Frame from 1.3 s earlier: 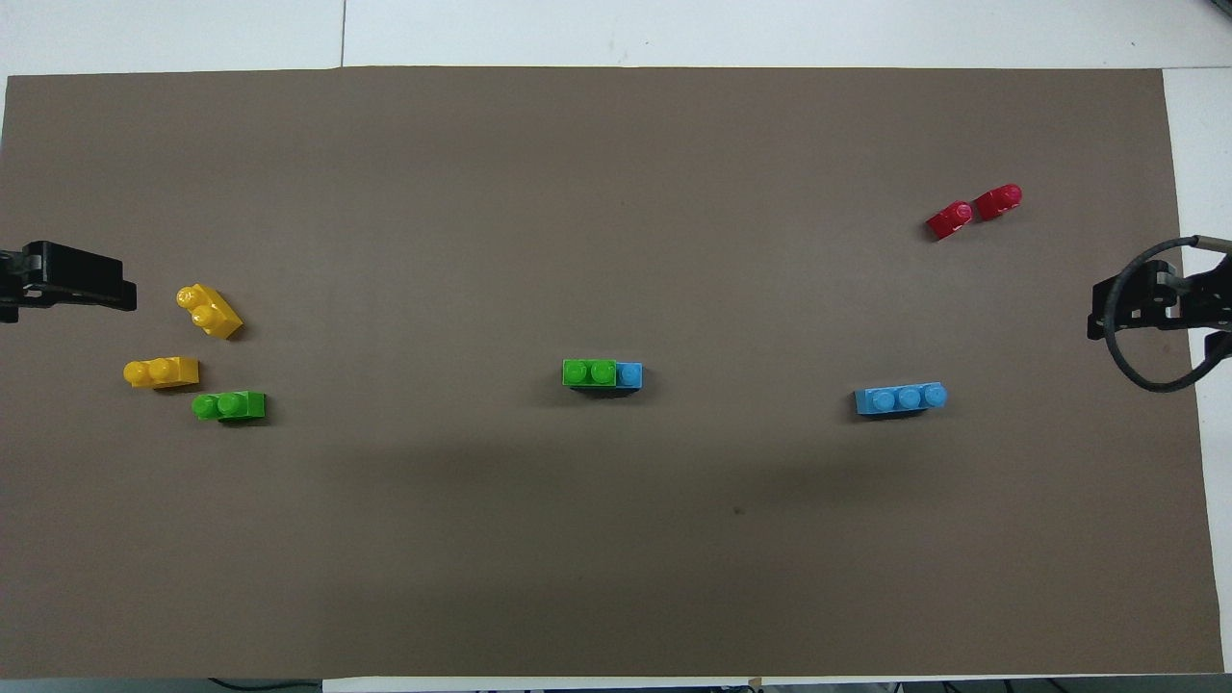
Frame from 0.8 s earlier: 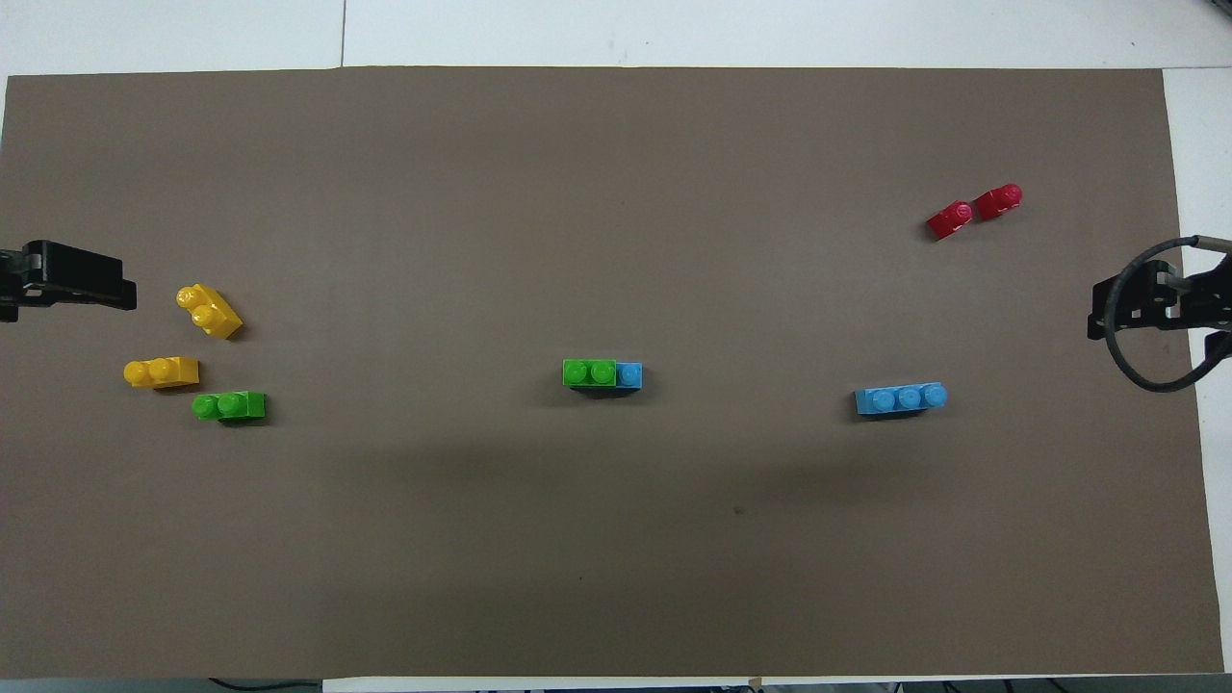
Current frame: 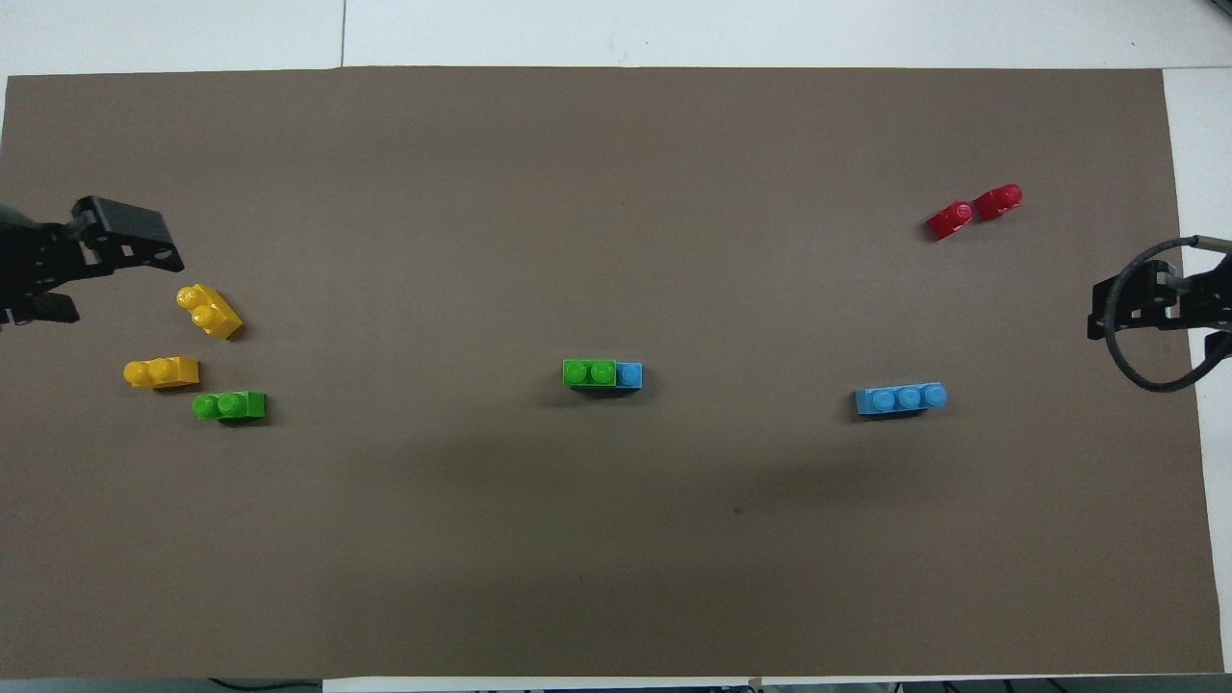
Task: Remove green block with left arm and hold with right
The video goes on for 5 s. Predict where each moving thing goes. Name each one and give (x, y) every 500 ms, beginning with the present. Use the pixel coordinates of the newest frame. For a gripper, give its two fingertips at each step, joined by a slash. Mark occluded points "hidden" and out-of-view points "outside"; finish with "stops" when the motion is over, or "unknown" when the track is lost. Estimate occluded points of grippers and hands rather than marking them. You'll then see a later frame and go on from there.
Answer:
robot's left gripper: (176, 258)/(77, 307) (212, 252)/(125, 314) (212, 252)/(125, 314) (233, 247)/(156, 319) (233, 247)/(156, 319) (248, 241)/(180, 320) (252, 240)/(187, 321) (252, 240)/(187, 321) (260, 238)/(203, 323) stops
robot's right gripper: (1208, 347)/(1097, 328) (1208, 348)/(1097, 328) (1208, 348)/(1097, 328) (1208, 348)/(1097, 328) outside/(1138, 305) outside/(1137, 304) (1081, 374)/(1037, 283) (944, 379)/(924, 292) (831, 377)/(822, 298) (775, 399)/(766, 323) (712, 389)/(710, 316)

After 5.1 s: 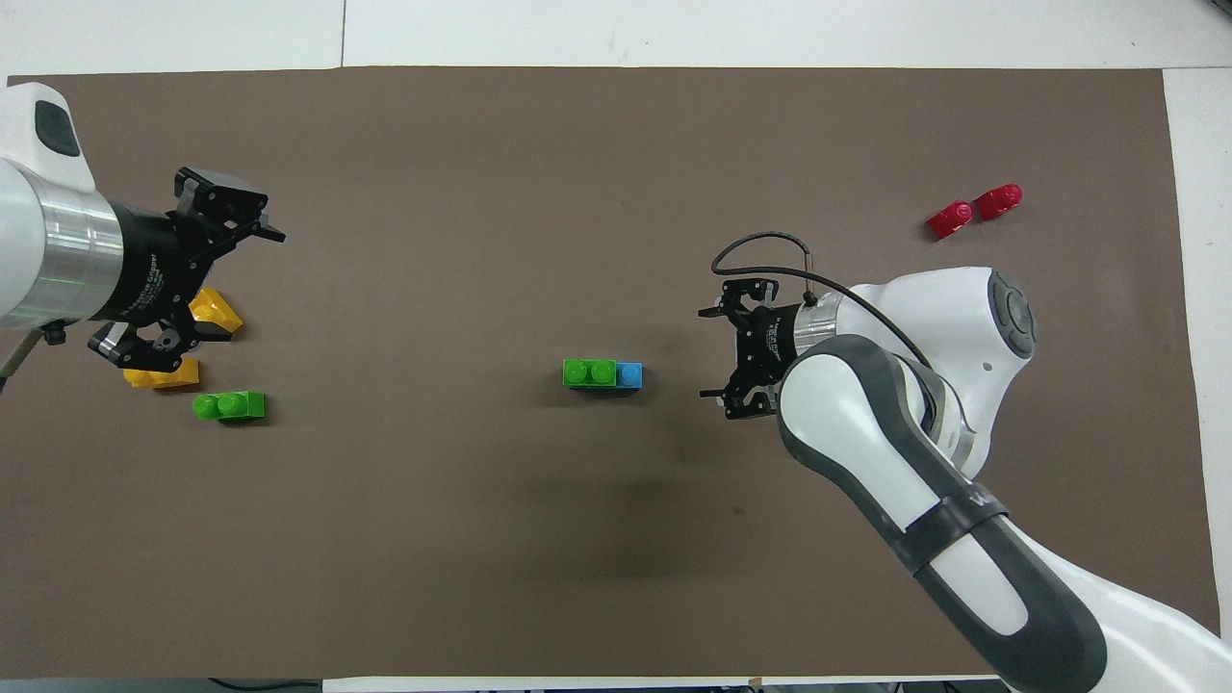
robot's left gripper: (271, 236)/(222, 326) (273, 235)/(227, 327) (273, 235)/(227, 327) (280, 234)/(241, 329) (282, 234)/(245, 330) (282, 234)/(245, 330) (288, 234)/(259, 332) (289, 234)/(261, 332) (289, 234)/(263, 333) (295, 235)/(278, 335) (295, 235)/(278, 335)
robot's right gripper: (706, 390)/(704, 318) (688, 390)/(687, 320) (669, 390)/(669, 322) (647, 386)/(647, 318) (633, 388)/(634, 321) (619, 392)/(620, 325) (611, 384)/(611, 345) stops

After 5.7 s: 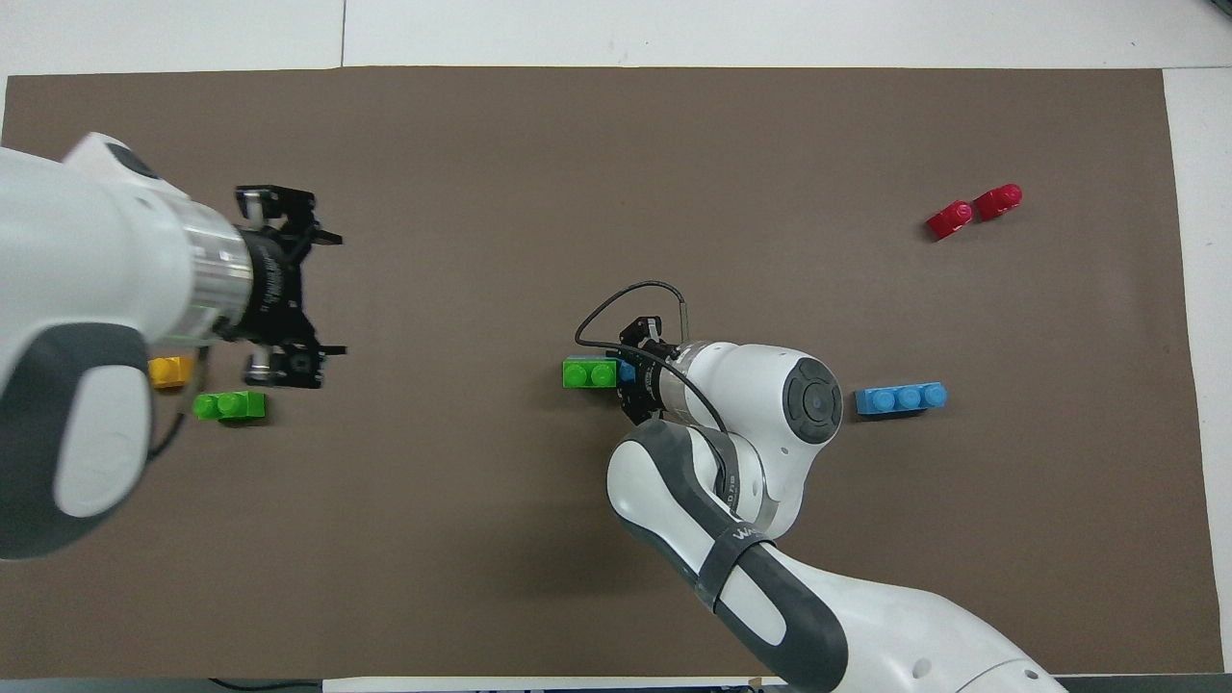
green block: (589, 373) (589, 373) (589, 373) (589, 373) (589, 373) (589, 373) (589, 373) (589, 373) (589, 373) (589, 373) (561, 367)
robot's left gripper: (328, 243)/(328, 343) (428, 285)/(441, 379) (427, 288)/(439, 381) (483, 337)/(490, 423) (526, 353)/(533, 433) (556, 354)/(564, 428) (563, 350)/(573, 421) (564, 345)/(574, 415) (568, 355)/(574, 400) (568, 362)/(571, 387) (563, 357)/(566, 383)

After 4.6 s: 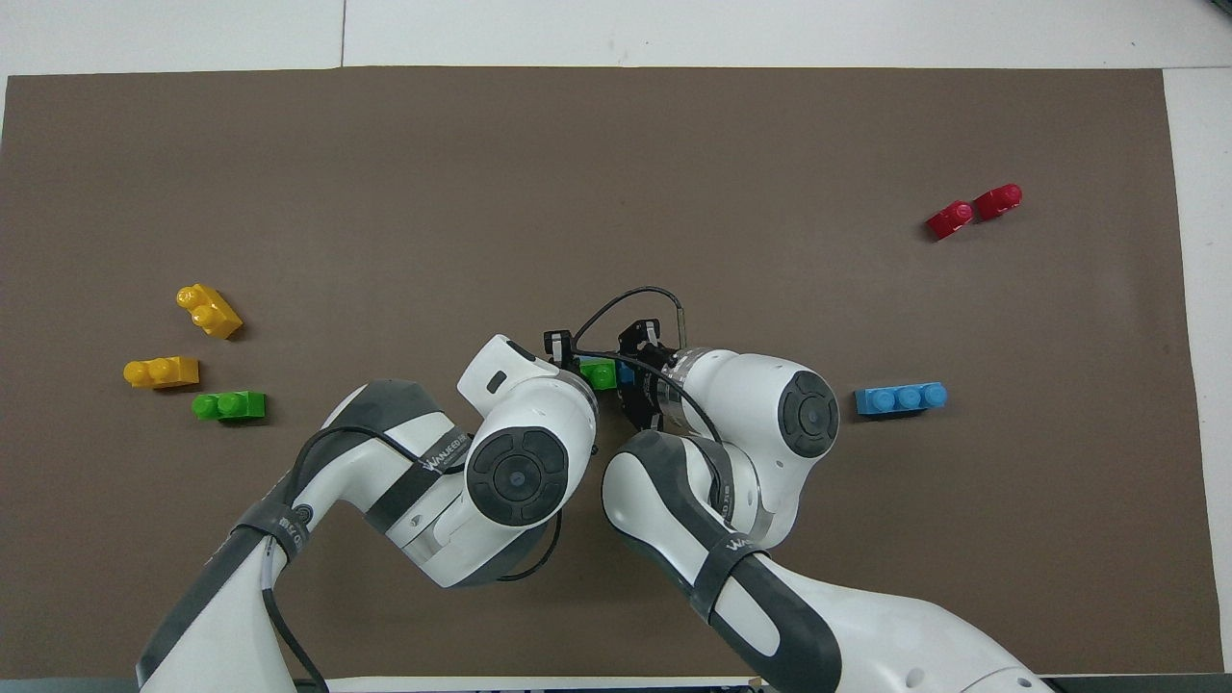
green block: (589, 373) (554, 365) (508, 357) (394, 348) (293, 341) stops
long blue block: (604, 372) (604, 372) (615, 371) (693, 365) (767, 360) (808, 357) (839, 350) (861, 350) stops
robot's left gripper: (568, 362)/(571, 387) (555, 353)/(559, 380) (471, 332)/(472, 360) (336, 306)/(327, 332) (282, 315)/(267, 336) (291, 317)/(275, 337) (291, 315)/(274, 333) (289, 288)/(240, 331) (244, 240)/(176, 283) (161, 264)/(65, 289) (116, 310)/(3, 335)
robot's right gripper: (614, 380)/(613, 356) (614, 380)/(613, 356) (614, 380)/(613, 356) (661, 378)/(658, 354) (771, 368)/(764, 345) (809, 367)/(801, 344) (847, 355)/(838, 331) (868, 354)/(858, 331) (872, 360)/(862, 338) (871, 362)/(860, 338) (871, 378)/(846, 321)

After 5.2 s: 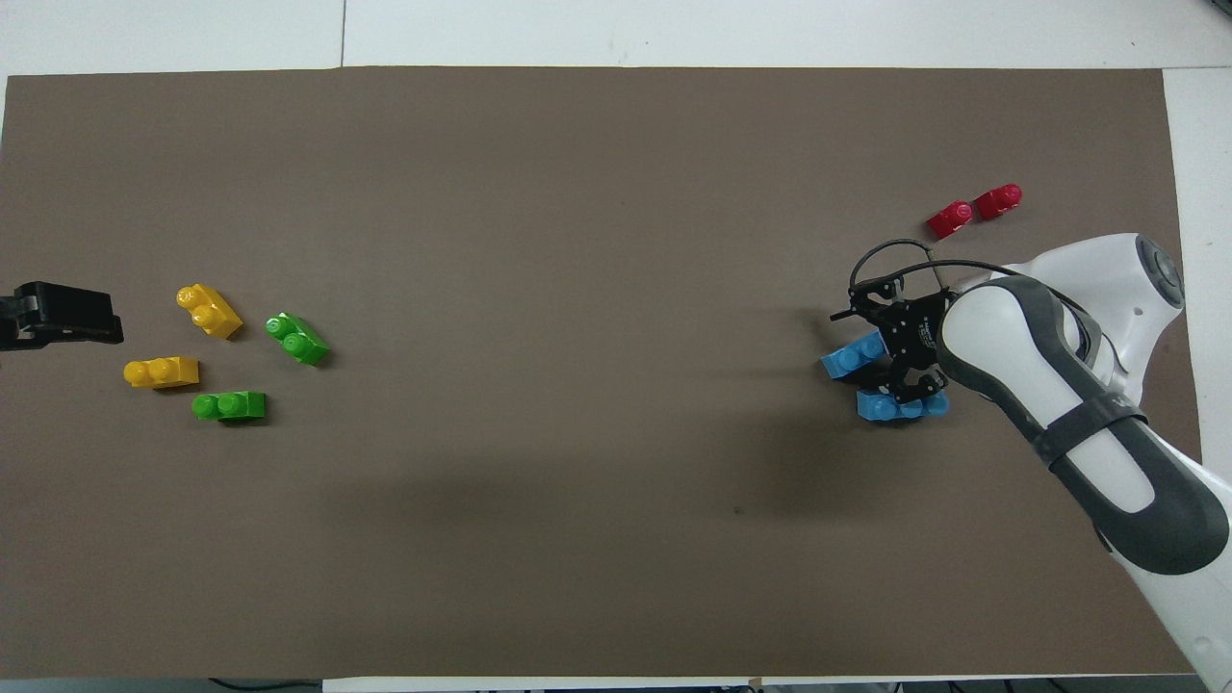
robot's left gripper: (109, 329)/outside (109, 340)/outside (122, 334)/(8, 349) (124, 330)/(12, 346) (127, 313)/(14, 329) stops
robot's right gripper: (862, 381)/(835, 319) (866, 376)/(836, 314) (885, 372)/(846, 315) (902, 368)/(858, 313) (923, 356)/(868, 308) (964, 332)/(898, 288) (1035, 326)/(950, 297) (1142, 356)/(1033, 333) (1146, 346)/(1037, 327) (1171, 342)/(1057, 324) (1181, 342)/(1064, 324)

